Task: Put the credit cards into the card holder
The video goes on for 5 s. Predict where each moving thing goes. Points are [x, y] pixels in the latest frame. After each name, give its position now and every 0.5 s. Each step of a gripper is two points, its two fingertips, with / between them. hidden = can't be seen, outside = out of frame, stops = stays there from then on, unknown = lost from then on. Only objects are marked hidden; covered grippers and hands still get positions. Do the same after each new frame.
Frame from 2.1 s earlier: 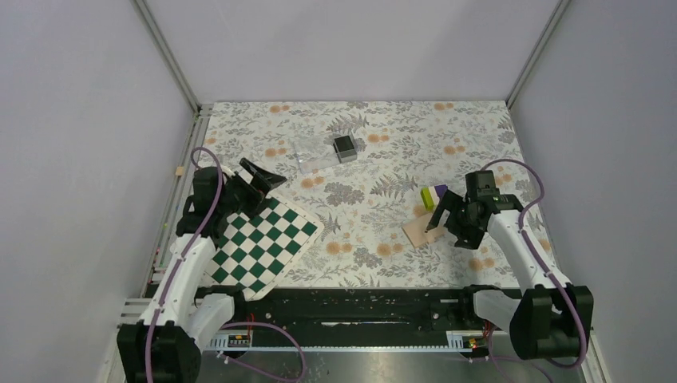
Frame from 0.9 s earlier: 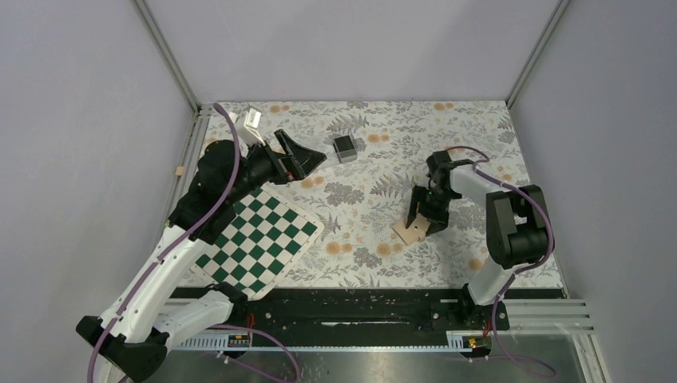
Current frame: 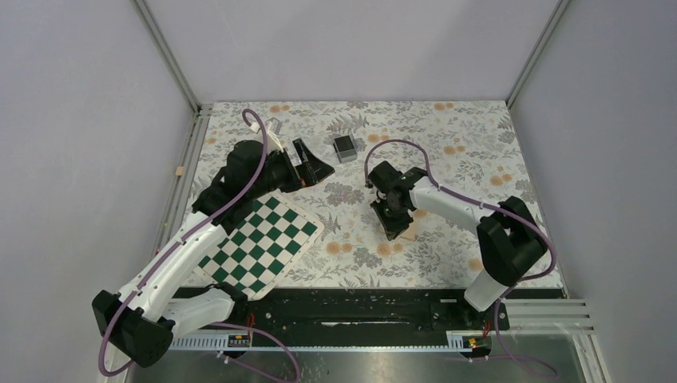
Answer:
tan card holder with blue sleeves: [399, 224] [399, 224] [399, 224] [388, 228] [372, 235] [371, 241] [370, 241] [367, 241] [365, 242] [362, 238] [359, 229]
robot's left gripper: [309, 175]/[333, 168] [319, 190]/[342, 181] [318, 188]/[341, 179] [319, 188]/[342, 179] [321, 209]/[345, 199] [331, 231]/[356, 225] [361, 222]/[383, 221] [350, 237]/[368, 234] [349, 247]/[362, 241] [355, 249]/[358, 247] [352, 235]/[353, 235]
robot's right gripper: [390, 238]/[392, 237] [404, 233]/[422, 233] [407, 228]/[420, 233] [407, 227]/[407, 227] [386, 236]/[386, 236] [378, 240]/[395, 241] [375, 251]/[390, 261] [369, 238]/[384, 248] [369, 233]/[379, 239] [371, 233]/[374, 235] [368, 228]/[382, 236]

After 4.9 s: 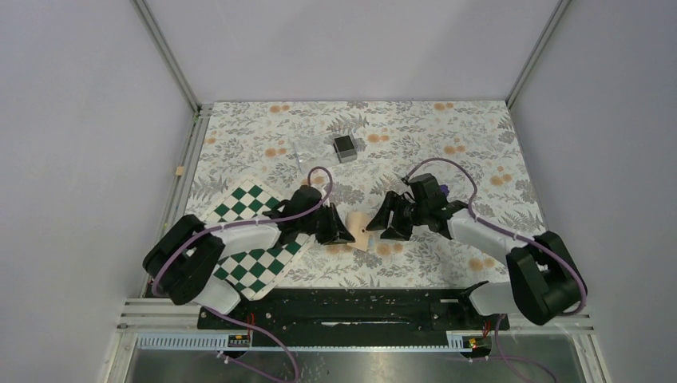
tan card holder with blue sleeves: [359, 231] [359, 220] [361, 217] [356, 208] [356, 208] [357, 206] [356, 205] [353, 209] [349, 218] [348, 222] [348, 225]
robot's left gripper: [353, 240]/[354, 240] [353, 230]/[354, 230] [355, 230]/[361, 230] [345, 226]/[363, 225] [338, 217]/[347, 213] [355, 217]/[356, 214] [357, 217]/[357, 217] [352, 217]/[353, 217] [344, 234]/[346, 234] stops
robot's right gripper: [367, 228]/[380, 235] [368, 222]/[382, 230] [366, 219]/[370, 223] [363, 215]/[363, 215] [367, 212]/[367, 212] [367, 211]/[367, 211] [368, 210]/[372, 214] [374, 209]/[390, 209] [356, 225]/[377, 222] [350, 230]/[364, 228] [372, 227]/[384, 224]

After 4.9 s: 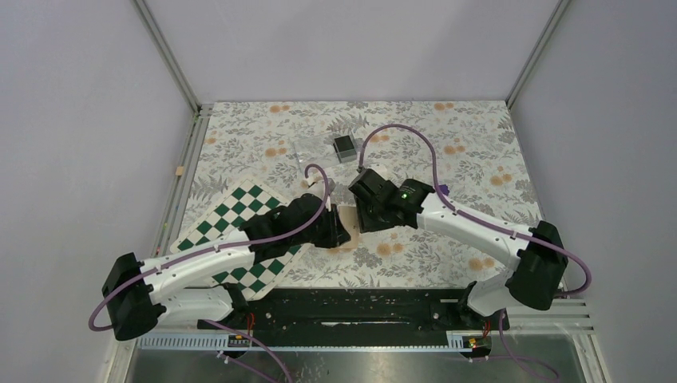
tan card holder with blue sleeves: [347, 225] [351, 224] [356, 222] [357, 223] [357, 224] [358, 228] [357, 247] [367, 258] [376, 258] [367, 261] [363, 256]
robot's left gripper: [347, 236]/[349, 236] [349, 232]/[352, 232] [354, 232]/[356, 232] [354, 234]/[356, 234] [355, 234]/[358, 234] [338, 231]/[362, 233] [313, 217]/[334, 241] [348, 222]/[355, 259] [373, 222]/[375, 259] [376, 237]/[375, 258] [369, 250]/[369, 251]
robot's right gripper: [363, 227]/[374, 224] [393, 223]/[408, 222] [372, 227]/[388, 225] [371, 228]/[382, 227] [372, 227]/[379, 226] [376, 226]/[376, 226] [373, 230]/[373, 230] [371, 246]/[371, 246] [372, 250]/[372, 250] [371, 250]/[371, 250] [371, 243]/[379, 228]

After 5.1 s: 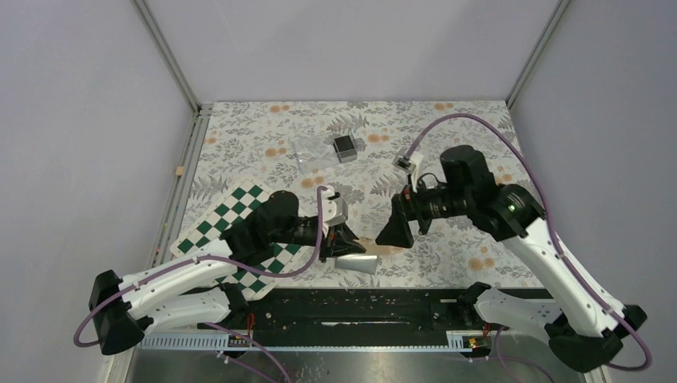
tan card holder with blue sleeves: [363, 255] [357, 243] [358, 240] [361, 237] [361, 236] [359, 239] [359, 238] [360, 241] [359, 244] [355, 239] [354, 232]
robot's left gripper: [366, 247]/[366, 248] [361, 231]/[361, 232] [355, 217]/[363, 234] [322, 226]/[339, 240] [327, 233]/[342, 244] [330, 225]/[342, 239] [333, 228]/[345, 245] [337, 232]/[346, 253] [340, 227]/[349, 248] [346, 222]/[355, 239] [349, 225]/[349, 226]
robot's right gripper: [376, 240]/[388, 220] [371, 243]/[378, 226] [362, 230]/[362, 230] [369, 223]/[369, 223] [367, 223]/[367, 223] [366, 224]/[366, 224] [366, 225]/[366, 225] [366, 229]/[366, 229] [365, 232]/[365, 232] [363, 227]/[363, 227] [360, 223]/[361, 222]

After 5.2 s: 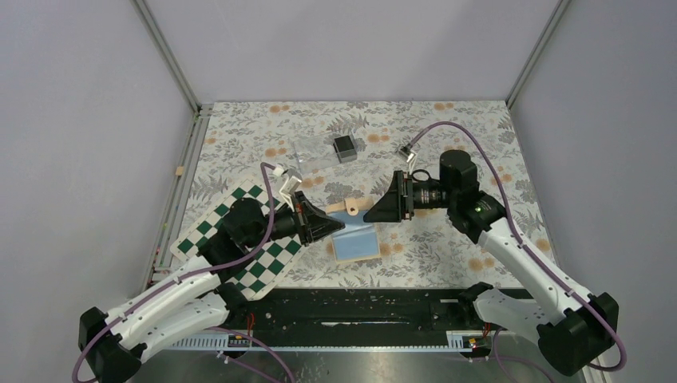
tan card holder with blue sleeves: [353, 230] [353, 230] [352, 223] [350, 217] [351, 219] [354, 228] [356, 235] [358, 232] [367, 226] [385, 228] [390, 237]
robot's left gripper: [344, 222]/[344, 222] [345, 221]/[345, 221] [339, 215]/[348, 230] [342, 228]/[346, 233] [347, 236]/[347, 236] [350, 246]/[350, 246] [349, 250]/[349, 251] [334, 235]/[347, 244] [320, 214]/[338, 224] [325, 212]/[342, 221] [327, 210]/[343, 220]
robot's right gripper: [364, 218]/[369, 216] [362, 230]/[367, 226] [359, 222]/[359, 222] [355, 213]/[355, 213] [360, 206]/[367, 209] [359, 213]/[362, 215] [365, 225]/[366, 225] [367, 224]/[367, 224] [370, 217]/[370, 217] [393, 223]/[393, 224] [397, 227]/[407, 245]

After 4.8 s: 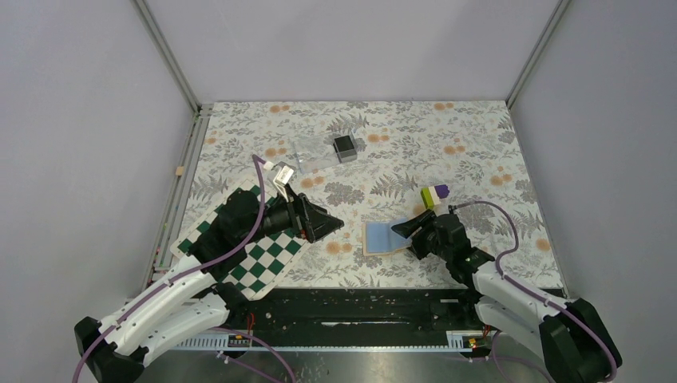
clear plastic box with dark cards: [327, 151] [327, 151] [327, 151] [327, 151] [327, 152] [326, 153] [334, 168] [340, 182] [340, 191] stops
robot's left gripper: [327, 210]/[343, 220] [323, 213]/[342, 220] [293, 195]/[319, 188] [284, 177]/[305, 162] [292, 167]/[307, 157] [295, 168]/[301, 164] [298, 174]/[300, 174] [307, 198]/[309, 198] [306, 187]/[322, 183] [340, 192]/[352, 190] [346, 192]/[353, 191]
robot's right gripper: [393, 227]/[401, 240] [410, 224]/[426, 244] [398, 225]/[423, 235] [397, 232]/[421, 240] [395, 234]/[419, 241] [394, 233]/[419, 240] [394, 231]/[419, 237] [389, 217]/[415, 221] [372, 209]/[395, 214] [370, 203]/[382, 208] [368, 203]/[372, 205]

